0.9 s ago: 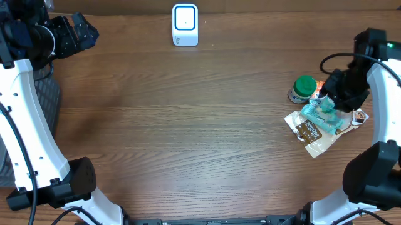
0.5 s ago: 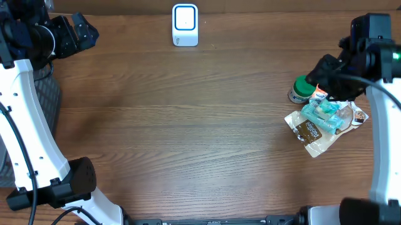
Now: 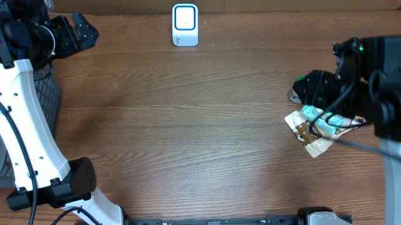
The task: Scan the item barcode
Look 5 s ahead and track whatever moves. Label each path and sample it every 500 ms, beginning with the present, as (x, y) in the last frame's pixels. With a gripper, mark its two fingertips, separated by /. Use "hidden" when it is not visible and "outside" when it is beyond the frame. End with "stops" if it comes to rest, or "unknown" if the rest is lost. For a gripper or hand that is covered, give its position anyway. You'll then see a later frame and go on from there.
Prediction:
robot's left gripper: (59, 51)/(94, 35) (59, 51)/(94, 35) (59, 51)/(94, 35) (59, 51)/(94, 35) (59, 51)/(94, 35) (59, 51)/(94, 35) (59, 51)/(94, 35) (59, 51)/(94, 35) (60, 93)/(98, 77) (82, 88)/(122, 89) (107, 114)/(144, 124)
robot's right gripper: (291, 95)/(308, 99) (302, 128)/(344, 131) (302, 85)/(347, 81) (280, 107)/(318, 99) (271, 129)/(304, 120) (266, 134)/(298, 125) stops

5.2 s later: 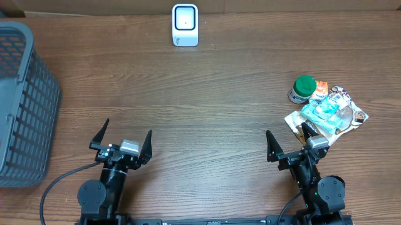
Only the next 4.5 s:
robot's left gripper: (110, 120)/(145, 130) (114, 127)/(148, 137) stops

